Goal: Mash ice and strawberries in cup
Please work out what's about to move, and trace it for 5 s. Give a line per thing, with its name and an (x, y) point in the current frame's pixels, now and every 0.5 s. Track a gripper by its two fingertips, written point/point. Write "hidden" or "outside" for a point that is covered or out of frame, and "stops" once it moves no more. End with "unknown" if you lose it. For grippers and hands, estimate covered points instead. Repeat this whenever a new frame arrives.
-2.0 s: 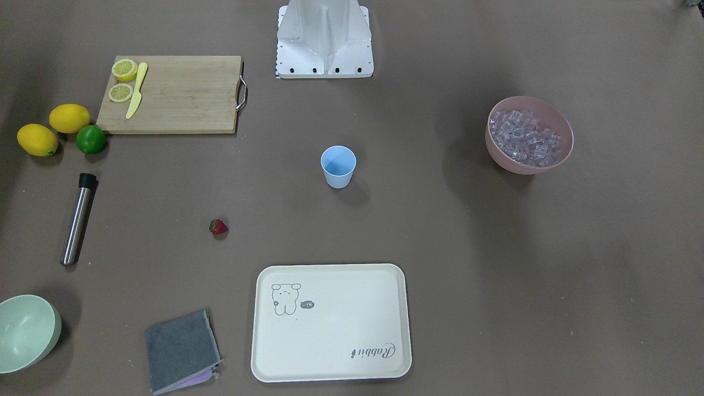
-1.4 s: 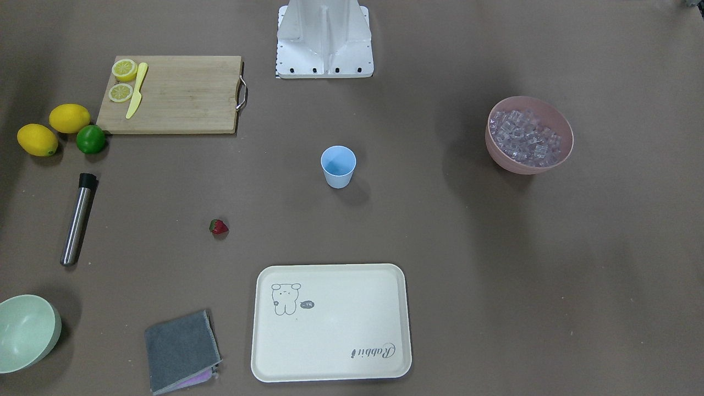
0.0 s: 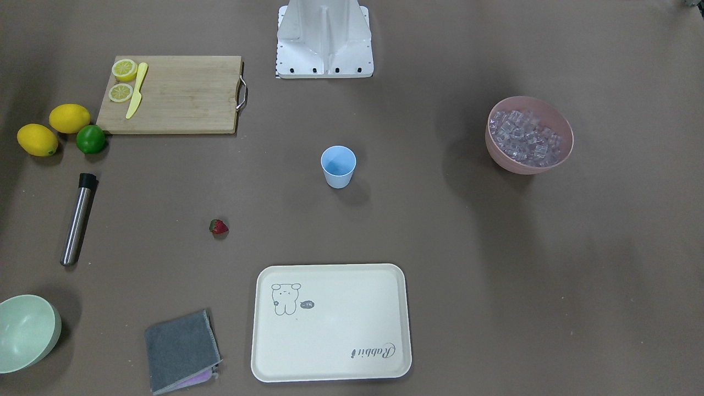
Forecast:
robot's left gripper: outside outside outside outside outside outside/(685, 162) (663, 163)/(621, 154) (582, 142)/(547, 133) (540, 130)/(508, 120) (522, 131)/(500, 123) (523, 134)/(501, 127)

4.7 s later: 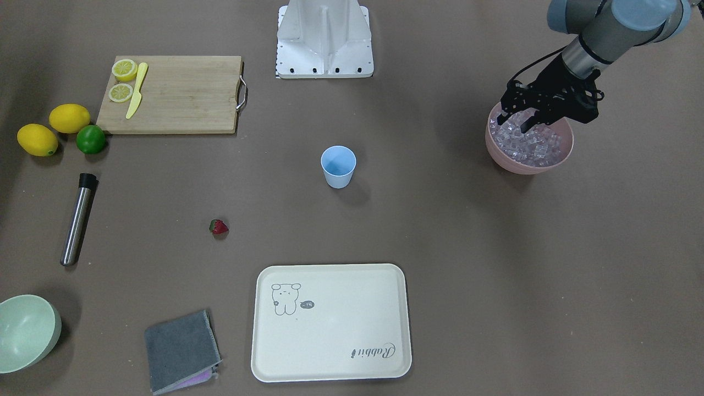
clear ice cube: (505, 132) (505, 132) (505, 132) (505, 132) (505, 132) (505, 132) (505, 132) (507, 132) (518, 132) (515, 134) (489, 139)
robot's left gripper: (521, 131)/(499, 123) (523, 135)/(501, 128) (519, 134)/(498, 127) (519, 134)/(499, 128) (518, 134)/(499, 128) (516, 132)/(497, 126) (514, 132)/(495, 126) (510, 132)/(498, 128) (515, 131)/(505, 128) (543, 136)/(533, 133) (493, 142)/(483, 137)

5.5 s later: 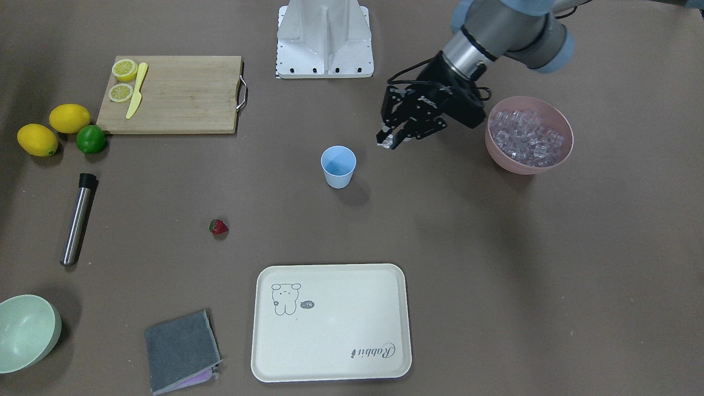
clear ice cube: (386, 142) (361, 149) (337, 156) (337, 163) (338, 170) (339, 176) stops
robot's left gripper: (389, 146)/(378, 140) (344, 155)/(332, 150) (342, 158)/(330, 154) (364, 159)/(332, 148) (462, 155)/(422, 145) (536, 132)/(497, 127) (549, 128)/(514, 119) (533, 125)/(510, 118) (531, 119)/(511, 112) stops

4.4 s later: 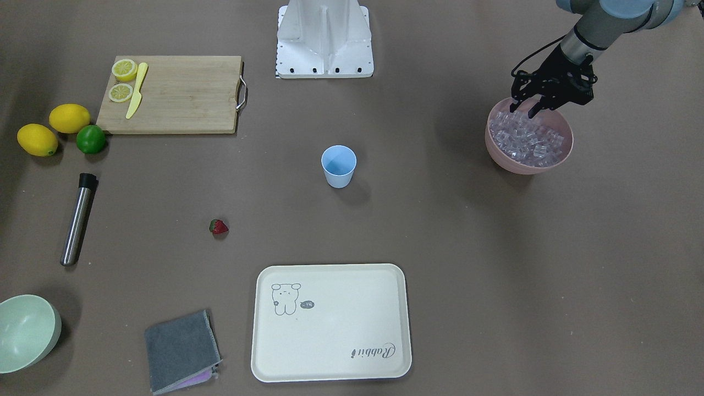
clear ice cube: (515, 121) (515, 121) (515, 121) (515, 121) (515, 121) (512, 119) (509, 117) (476, 124) (413, 139) (350, 154) (345, 160)
robot's left gripper: (530, 117)/(512, 111) (527, 117)/(510, 111) (525, 119)/(508, 113) (522, 121)/(507, 115) (520, 121)/(511, 118) (527, 118)/(518, 115) (529, 115)/(520, 111) (478, 120)/(468, 115) (379, 124)/(368, 120) (354, 152)/(343, 149) (347, 157)/(337, 154)

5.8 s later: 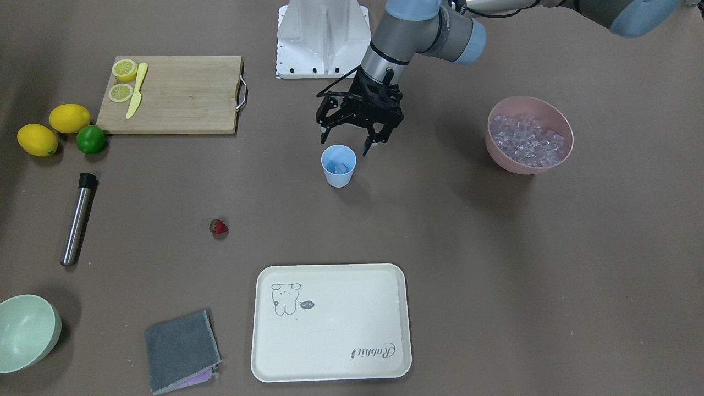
robot's left gripper: (372, 154)/(336, 144) (470, 159)/(427, 154) (563, 138)/(520, 137) (573, 142)/(533, 144) (557, 147)/(519, 148) (553, 150)/(516, 150) (548, 156)/(511, 156) (550, 155)/(512, 155) (551, 156)/(514, 154) (540, 158)/(520, 157) (535, 158)/(524, 157)

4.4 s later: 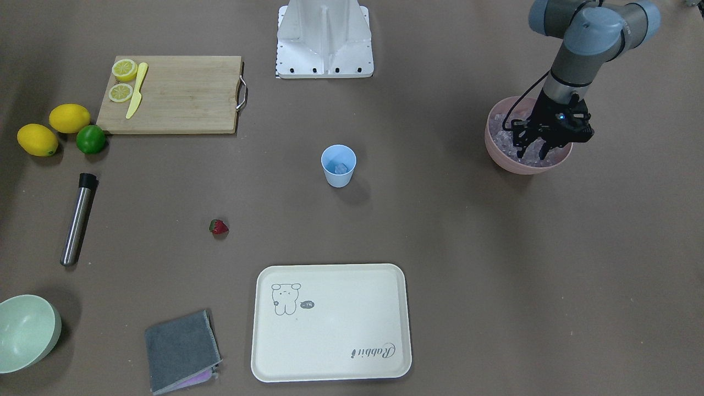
clear ice cube: (531, 157) (531, 156) (531, 155) (522, 144) (513, 132) (468, 136) (414, 144) (359, 152) (340, 160) (339, 166) (339, 168)
robot's left gripper: (543, 157)/(518, 156) (537, 158)/(522, 157) (536, 156)/(526, 155) (550, 137)/(540, 136) (514, 133)/(503, 131) (417, 141)/(407, 138) (359, 146)/(349, 145) (347, 152)/(337, 151) (344, 156)/(333, 154) (358, 151)/(319, 146) (407, 149)/(366, 141)

